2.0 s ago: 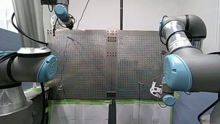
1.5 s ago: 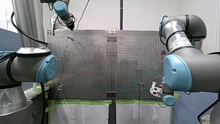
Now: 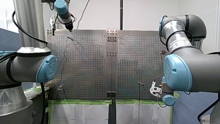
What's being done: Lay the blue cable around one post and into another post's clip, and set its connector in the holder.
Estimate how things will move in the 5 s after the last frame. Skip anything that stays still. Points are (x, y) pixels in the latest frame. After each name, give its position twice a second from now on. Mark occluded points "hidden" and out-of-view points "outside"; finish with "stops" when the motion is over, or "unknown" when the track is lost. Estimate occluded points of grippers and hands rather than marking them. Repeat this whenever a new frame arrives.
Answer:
robot's left gripper: (71, 28) (69, 29) (69, 29) (65, 30) (62, 29) (61, 29) (62, 29) (66, 29) (73, 36) (81, 45) (88, 55)

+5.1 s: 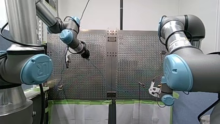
robot's left gripper: (89, 57) (97, 63) (101, 68) (104, 69) (104, 75) (108, 79) (109, 85) (111, 86) (112, 90) (111, 92) (113, 92)
robot's right gripper: (160, 89) (159, 89) (161, 92) (159, 93) (158, 93) (158, 93) (157, 92) stops

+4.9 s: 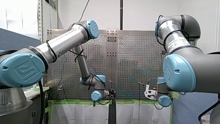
robot's left gripper: (113, 93) (112, 91) (112, 94) (112, 93) (114, 92) (114, 92) (115, 92) (116, 92) stops

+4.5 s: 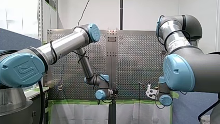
blue cable: (95, 69) (95, 69) (95, 69) (95, 69) (96, 69) (99, 66) (100, 66) (101, 66) (102, 66) stops
robot's left gripper: (117, 92) (117, 91) (117, 91) (117, 91) (121, 91) (128, 88) (129, 87) (134, 86) (134, 89) (134, 88) (135, 87)
robot's right gripper: (157, 91) (157, 91) (157, 91) (157, 91) (158, 91) (161, 91) (163, 90) (163, 90) (167, 90) (165, 88) (168, 88)

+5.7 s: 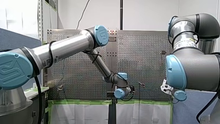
robot's left gripper: (133, 88) (134, 90) (138, 86) (137, 84) (135, 84) (134, 84) (133, 85) (132, 84) (130, 84) (130, 83) (130, 83)
robot's right gripper: (171, 88) (171, 88) (170, 88) (172, 87) (172, 87) (171, 86) (168, 85) stops

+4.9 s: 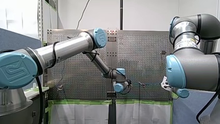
robot's left gripper: (130, 83) (130, 83) (133, 84) (138, 88) (142, 87) (142, 85) (142, 86) (140, 86) (139, 86) (139, 86) (140, 81)

